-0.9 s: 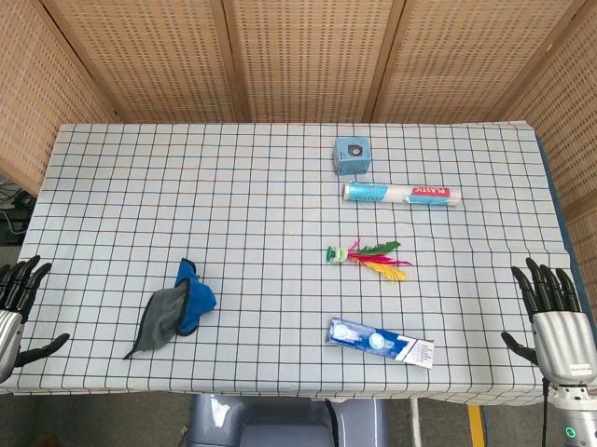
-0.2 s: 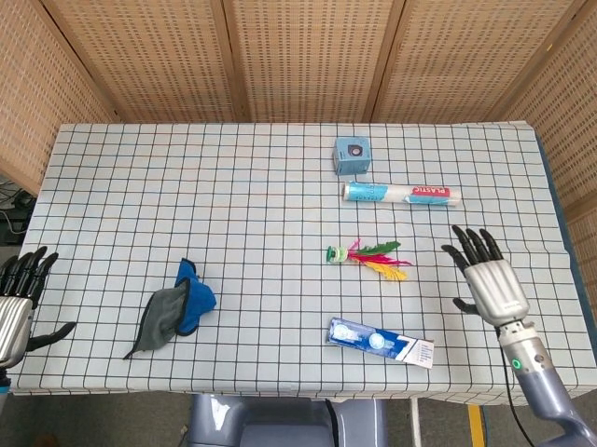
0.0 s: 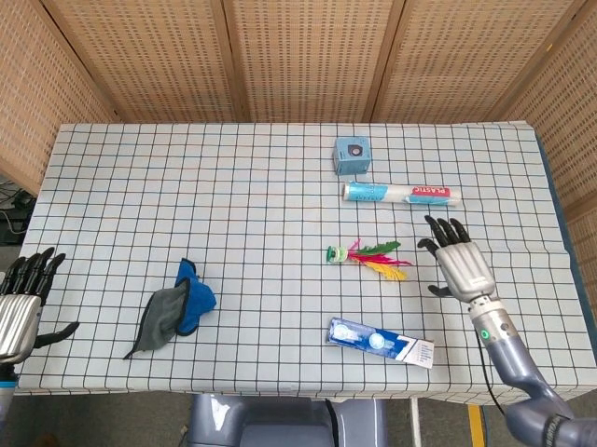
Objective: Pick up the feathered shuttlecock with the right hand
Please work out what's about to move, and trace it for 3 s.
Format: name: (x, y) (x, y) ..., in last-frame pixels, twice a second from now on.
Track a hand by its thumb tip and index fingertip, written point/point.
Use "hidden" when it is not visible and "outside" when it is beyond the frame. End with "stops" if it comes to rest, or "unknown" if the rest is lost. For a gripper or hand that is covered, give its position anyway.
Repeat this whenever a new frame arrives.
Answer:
feathered shuttlecock: (369, 259) (369, 259) (369, 259) (368, 256) (369, 246) (370, 257) (357, 265)
right hand: (429, 287)/(418, 246) (406, 265)/(403, 248) (396, 266)/(396, 256) (396, 261)/(395, 253) (394, 248)/(392, 242) (379, 254)/(375, 249) (367, 272)/(362, 266)

